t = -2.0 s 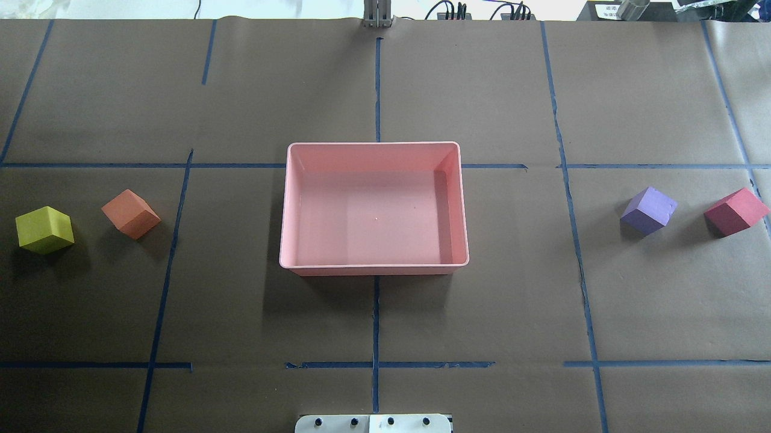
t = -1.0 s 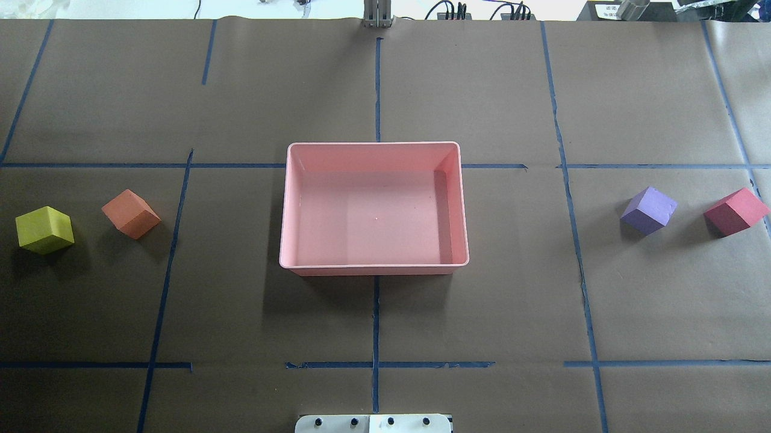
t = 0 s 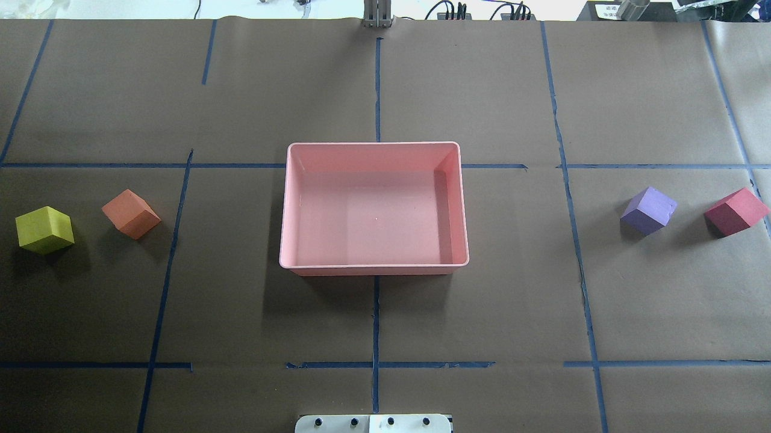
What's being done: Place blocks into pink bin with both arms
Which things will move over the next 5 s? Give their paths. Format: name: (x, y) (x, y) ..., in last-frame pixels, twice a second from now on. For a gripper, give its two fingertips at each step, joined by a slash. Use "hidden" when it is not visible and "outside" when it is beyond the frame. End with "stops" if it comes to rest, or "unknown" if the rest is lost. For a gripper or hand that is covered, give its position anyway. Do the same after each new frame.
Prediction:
red block: (736, 212) (736, 212) (736, 212) (736, 212) (734, 210) (728, 205) (715, 185) (629, 186) (530, 202) (466, 209) (408, 213)
robot's left gripper: outside outside outside outside outside outside outside outside outside outside outside/(33, 209)
robot's right gripper: outside outside (770, 227)/outside (744, 216)/(769, 191) (727, 221)/(753, 198) (720, 225)/(738, 211) (699, 196)/(721, 182) (601, 191)/(629, 186) (467, 209)/(499, 211) (395, 213)/(425, 219) (375, 211)/(410, 219)

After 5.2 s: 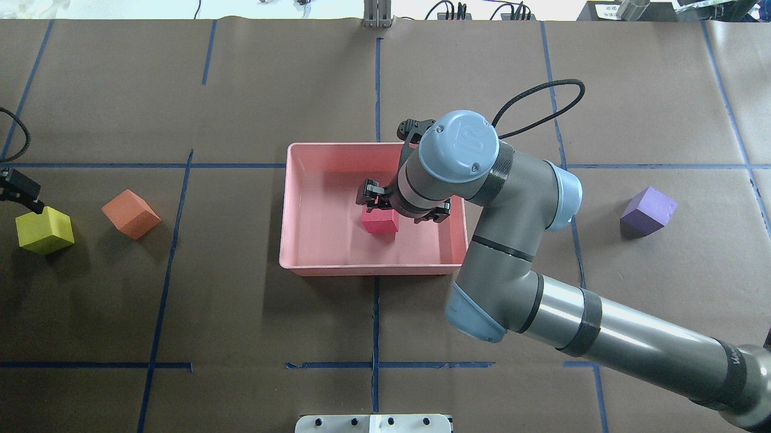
yellow block: (45, 230) (45, 230) (45, 230) (45, 230) (55, 220) (83, 204) (197, 207) (329, 217) (347, 208) stops
robot's left gripper: outside/(48, 211) (6, 225)/(59, 216) (5, 231)/(57, 222) (15, 233)/(65, 225) (44, 224)/(74, 221) (93, 201)/(123, 194) (253, 218)/(282, 206) (316, 219)/(341, 208) (315, 216)/(358, 197) stops
robot's right gripper: (369, 207)/(415, 217) (377, 208)/(423, 218) (381, 210)/(428, 220) (381, 207)/(428, 218) (442, 185)/(490, 200) (523, 162)/(570, 178) (606, 156)/(654, 161) (660, 166)/(708, 166) (659, 177)/(699, 175) (642, 180)/(680, 187) (644, 197)/(684, 213)

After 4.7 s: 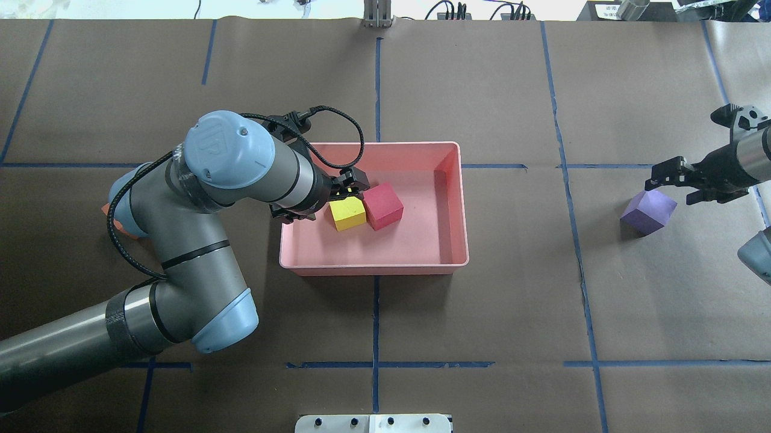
purple block: (648, 210) (648, 210) (649, 211) (650, 211) (651, 212) (620, 197) (539, 193) (443, 226) (421, 235) (413, 233) (412, 232)
robot's left gripper: (315, 214)/(359, 195) (315, 210)/(359, 191) (311, 211)/(355, 191) (309, 211)/(353, 191) (276, 220)/(322, 200) (184, 244)/(232, 239) (121, 229)/(170, 232) (82, 213)/(129, 214) (87, 207)/(134, 203) (95, 215)/(142, 196) (108, 227)/(151, 202)
robot's right gripper: (646, 188)/(685, 201) (639, 200)/(681, 217) (635, 205)/(679, 221) (632, 201)/(675, 216) (636, 203)/(665, 213) (604, 177)/(635, 188) (486, 190)/(519, 202) (417, 220)/(448, 231) (408, 225)/(438, 235) (409, 213)/(457, 229) (439, 205)/(489, 224)

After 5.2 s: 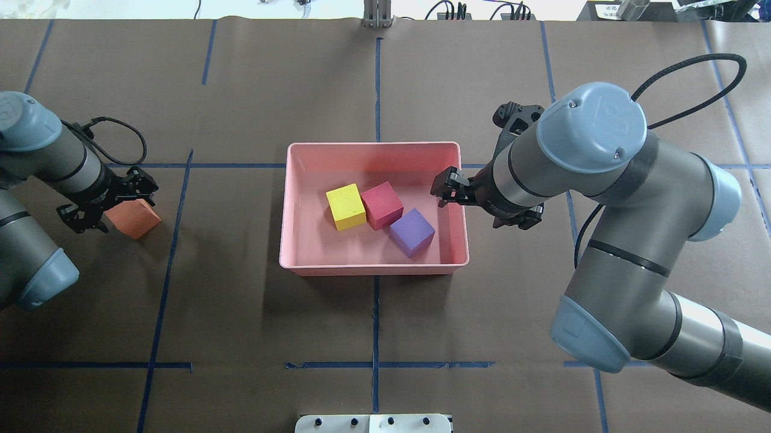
orange block: (131, 214) (158, 203) (185, 193) (212, 182) (310, 223) (353, 241) (361, 239) stops
robot's left gripper: (108, 228)/(151, 204) (111, 227)/(151, 205) (148, 208)/(174, 193) (241, 197)/(265, 180) (292, 232)/(319, 216) (284, 230)/(329, 203) (225, 213)/(271, 189) (90, 215)/(140, 213) outside outside outside
robot's right gripper: (443, 204)/(492, 222) (449, 201)/(499, 220) (486, 186)/(536, 206) (551, 180)/(603, 195) (568, 179)/(620, 193) (586, 181)/(638, 193) (670, 180)/(722, 183) (764, 181)/outside outside outside outside

